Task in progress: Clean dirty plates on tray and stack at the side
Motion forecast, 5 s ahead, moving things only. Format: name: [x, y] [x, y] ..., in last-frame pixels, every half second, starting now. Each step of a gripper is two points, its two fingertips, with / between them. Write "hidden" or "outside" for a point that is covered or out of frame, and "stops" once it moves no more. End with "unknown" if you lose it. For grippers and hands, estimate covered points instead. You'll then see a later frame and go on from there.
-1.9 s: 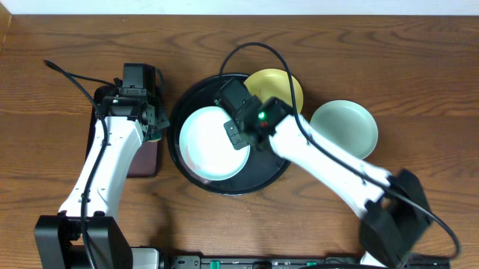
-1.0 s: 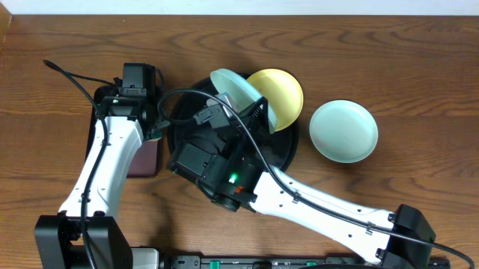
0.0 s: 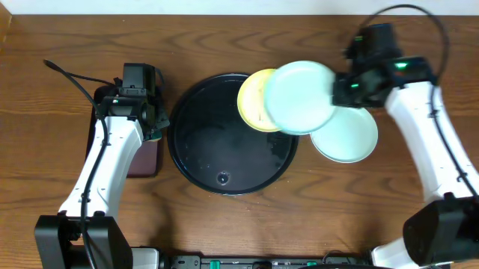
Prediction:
pale green plate: [300, 98] [320, 112] [340, 127] [344, 130] stops
yellow plate: [270, 100] [270, 100] [270, 100] [270, 100] [268, 99] [249, 114] [235, 126] [233, 128] stops
green and yellow sponge: [152, 126] [152, 126] [152, 126] [152, 126] [152, 126] [157, 125] [174, 126] [199, 129] [217, 125] [224, 112] [220, 118]
robot's left gripper: [145, 121]/[147, 121] [145, 121]/[147, 120] [145, 121]/[147, 120] [145, 121]/[147, 120] [145, 121]/[147, 120] [149, 121]/[151, 120] [170, 115]/[172, 115] [204, 113]/[206, 113] [221, 131]/[223, 131] [227, 115]/[229, 116] [216, 116]/[218, 117]
robot's right gripper: [337, 97]/[337, 97] [386, 128]/[386, 128] [358, 128]/[373, 133] [305, 73]/[323, 73] [295, 94]/[297, 94] [284, 105]/[284, 105] [260, 117]/[260, 117] [261, 121]/[261, 121] stops

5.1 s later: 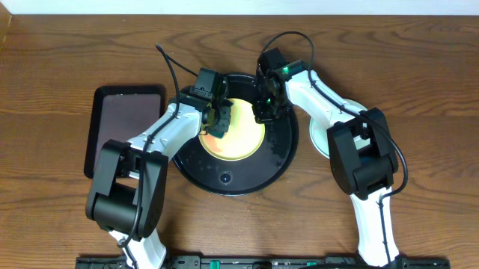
yellow plate: [232, 129] [232, 129] [231, 128] [236, 116] [244, 89] [246, 86] [229, 107] [274, 96] [312, 111] [341, 127] [344, 129]
green and yellow sponge: [219, 120] [226, 118] [192, 113] [147, 113] [145, 117] stops
robot's left gripper: [219, 121]/[221, 121] [224, 112]/[226, 112] [180, 105]/[181, 105] [135, 111]/[137, 110] stops
robot's right gripper: [261, 121]/[261, 121] [261, 121]/[261, 121] [260, 121]/[260, 121] [265, 101]/[265, 101] [266, 80]/[266, 80] [267, 74]/[267, 74] [257, 94]/[257, 94] [307, 86]/[307, 86] [358, 109]/[358, 109] [376, 134]/[376, 134] [373, 132]/[389, 139]

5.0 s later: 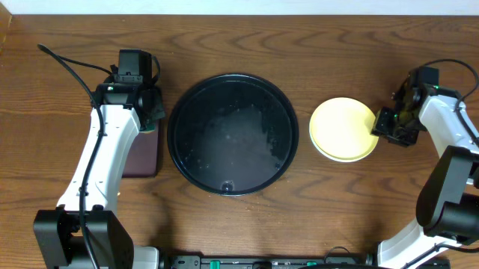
green and yellow sponge: [145, 117] [135, 121] [136, 133] stops
robot's left gripper: [138, 112]/[140, 112] [128, 117]/[130, 117] [133, 133]/[135, 132] [125, 140]/[144, 132] [110, 111]/[137, 98] stops
robot's right gripper: [373, 132]/[389, 139] [347, 97]/[385, 104] [330, 100]/[368, 102] [330, 102]/[368, 104] [336, 96]/[376, 98] [371, 98]/[422, 99] [389, 116]/[444, 120] [376, 133]/[424, 136] [353, 149]/[393, 147] [350, 153]/[388, 152] [350, 153]/[388, 152]

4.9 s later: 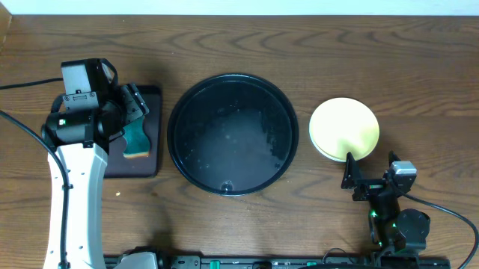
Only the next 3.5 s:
robot's left gripper: [112, 112]/[139, 97] [108, 105]/[135, 91] [108, 123]/[140, 116] [120, 154]/[151, 149] stops

